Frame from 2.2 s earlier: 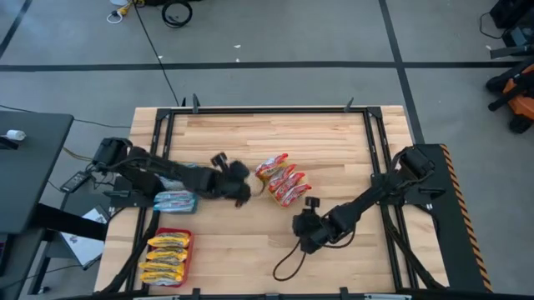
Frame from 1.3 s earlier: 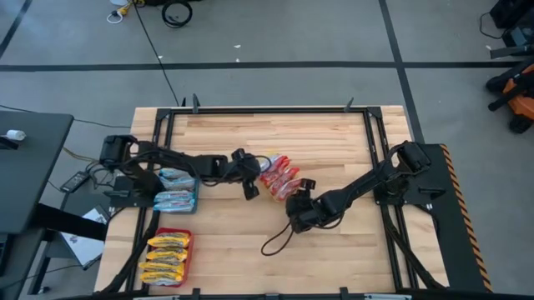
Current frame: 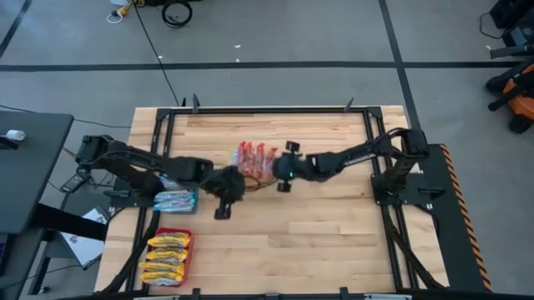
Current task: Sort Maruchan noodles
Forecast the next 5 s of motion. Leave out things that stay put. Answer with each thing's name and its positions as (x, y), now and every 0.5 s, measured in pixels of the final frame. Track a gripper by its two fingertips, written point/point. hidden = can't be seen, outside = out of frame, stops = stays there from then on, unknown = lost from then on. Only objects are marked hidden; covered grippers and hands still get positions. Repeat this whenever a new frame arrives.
yellow tray of red noodle packets: (254, 163) (240, 157) (237, 155) (228, 146) (214, 136) (197, 134) (188, 136) (181, 138) stops
robot's left gripper: (242, 199)/(242, 199) (257, 188)/(257, 189) (266, 172)/(266, 172) (254, 149)/(254, 149) (237, 131)/(237, 132) (218, 127)/(218, 127) (207, 131)/(208, 131) (205, 131)/(205, 132) (208, 144)/(208, 145) (204, 146)/(204, 147) (203, 150)/(203, 151)
robot's right gripper: (275, 168)/(277, 160) (263, 151)/(266, 143) (268, 163)/(270, 154) (276, 169)/(278, 160) (280, 190)/(281, 181) (281, 196)/(282, 187) (283, 201)/(284, 192) (283, 207)/(283, 198) (276, 199)/(276, 193) (275, 196)/(275, 194) (273, 195)/(273, 194)

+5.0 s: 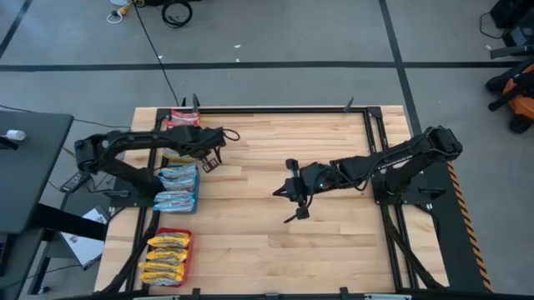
robot's left gripper: (203, 150)/(203, 151) (210, 160)/(210, 161) (187, 169)/(187, 170) (201, 183)/(201, 184) (204, 185)/(204, 186) (208, 183)/(208, 183) (207, 177)/(207, 178) stops
robot's right gripper: (273, 195)/(273, 194) (295, 173)/(295, 173) (328, 169)/(328, 169) (339, 169)/(339, 169) (334, 165)/(334, 165) stops

